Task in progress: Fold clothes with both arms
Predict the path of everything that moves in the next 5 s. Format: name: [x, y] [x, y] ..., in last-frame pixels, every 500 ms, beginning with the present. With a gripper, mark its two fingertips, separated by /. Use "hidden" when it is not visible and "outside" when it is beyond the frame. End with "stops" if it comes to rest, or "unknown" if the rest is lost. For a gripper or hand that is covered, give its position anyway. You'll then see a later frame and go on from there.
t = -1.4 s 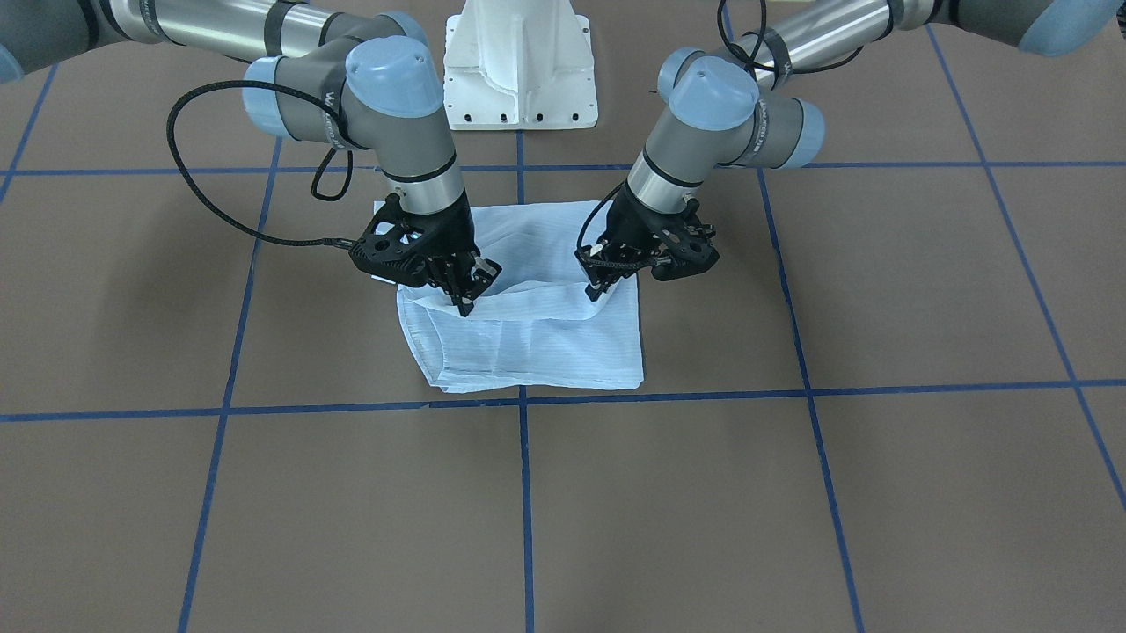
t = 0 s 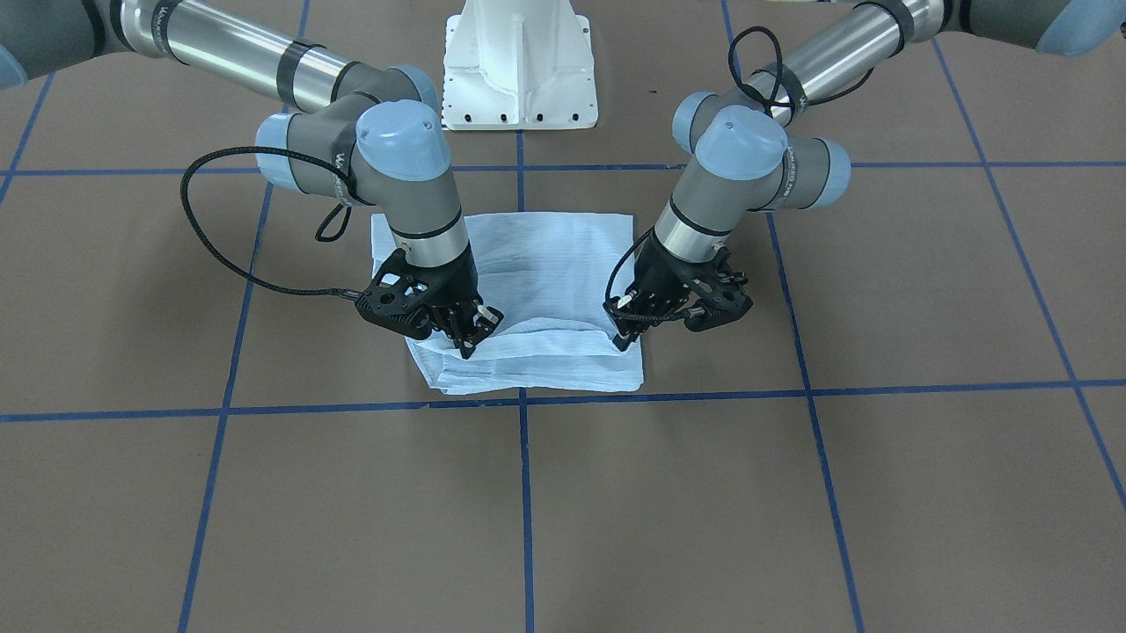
robot's left gripper: [620, 348]/[619, 348] [624, 352]/[623, 352] [635, 348]/[610, 355] [679, 348]/[629, 362] [826, 351]/[769, 351] [1071, 321]/[997, 306] outside/[1112, 269] outside outside outside outside
robot's right gripper: [467, 355]/[466, 355] [471, 362]/[470, 362] [488, 371]/[457, 359] [452, 389]/[394, 370] [256, 385]/[179, 379] [53, 328]/outside outside outside outside outside outside

